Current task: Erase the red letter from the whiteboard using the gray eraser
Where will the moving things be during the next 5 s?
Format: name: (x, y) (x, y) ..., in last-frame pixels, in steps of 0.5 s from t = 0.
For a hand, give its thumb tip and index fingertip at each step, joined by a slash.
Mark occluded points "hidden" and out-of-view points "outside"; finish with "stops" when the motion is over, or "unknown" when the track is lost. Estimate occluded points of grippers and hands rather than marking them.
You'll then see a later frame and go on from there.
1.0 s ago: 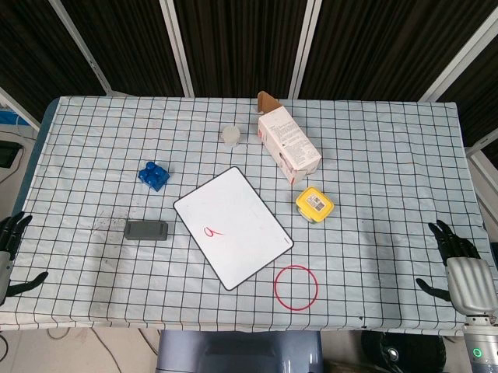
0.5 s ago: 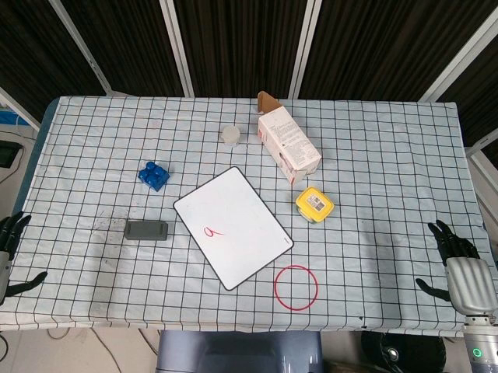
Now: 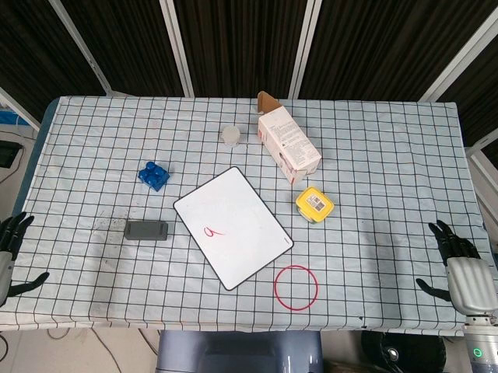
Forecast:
gray eraser: (146, 230) (146, 230) (146, 230) (146, 230) (146, 230) (146, 230) (146, 230) (148, 229) (164, 221) (194, 217) (211, 222)
left robot hand: (48, 274)/(33, 217) (72, 267)/(69, 211) (100, 246)/(114, 194) (120, 244)/(136, 207) (130, 241)/(146, 209) (139, 242)/(156, 214) (142, 243)/(157, 218) (144, 240)/(158, 215) (159, 232)/(174, 207) (189, 229)/(205, 204) (205, 233)/(224, 209)

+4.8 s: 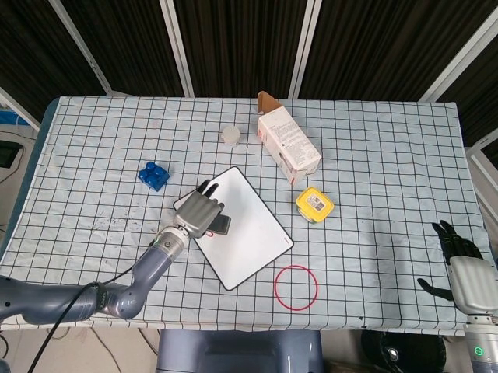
gray eraser: (209, 221) (214, 224) (216, 225) (207, 232) (211, 229) (215, 221) (191, 210) (153, 215) (118, 223) (114, 222) (120, 221)
left robot hand: (203, 232)/(222, 208) (208, 235)/(228, 211) (209, 236)/(230, 213) (200, 242)/(221, 219) (205, 239)/(226, 216) (209, 231)/(229, 207) (187, 222)/(204, 196) (149, 227)/(162, 201) (115, 235)/(126, 209) (111, 234)/(122, 208) (115, 237)/(130, 204)

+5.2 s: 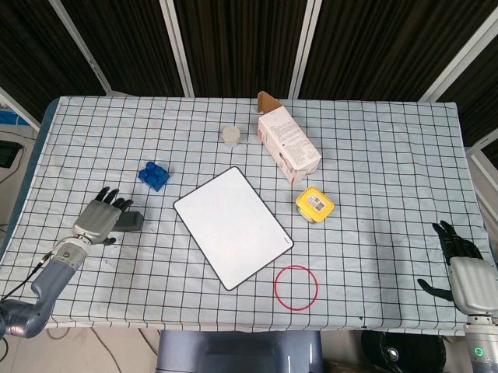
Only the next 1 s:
left robot hand: (115, 239)/(132, 202) (111, 241)/(128, 193) (84, 262)/(96, 205)

